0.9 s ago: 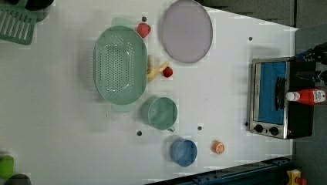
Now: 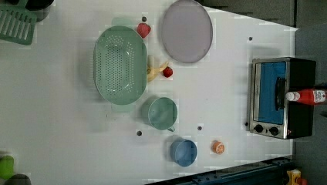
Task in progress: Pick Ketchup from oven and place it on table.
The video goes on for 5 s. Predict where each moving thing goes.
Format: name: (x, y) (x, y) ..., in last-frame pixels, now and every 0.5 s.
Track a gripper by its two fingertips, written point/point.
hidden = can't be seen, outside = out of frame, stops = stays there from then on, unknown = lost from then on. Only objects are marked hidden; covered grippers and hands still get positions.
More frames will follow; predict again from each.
red ketchup bottle: (310, 97) (310, 97) (310, 97) (309, 95) (308, 94) (310, 102) (322, 93) (297, 76) (236, 80) (219, 99) (217, 97)
robot gripper: outside outside outside outside (313, 85)/(315, 106) (312, 92)/(314, 111) outside outside (228, 74)/(244, 89) (218, 89)/(232, 103) (252, 66)/(263, 85)

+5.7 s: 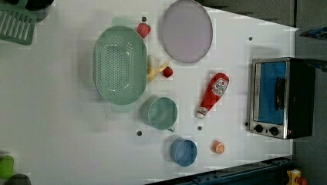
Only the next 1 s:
robot gripper: (299, 35)/(305, 61) (296, 69)/(309, 93) (309, 66)/(321, 92)

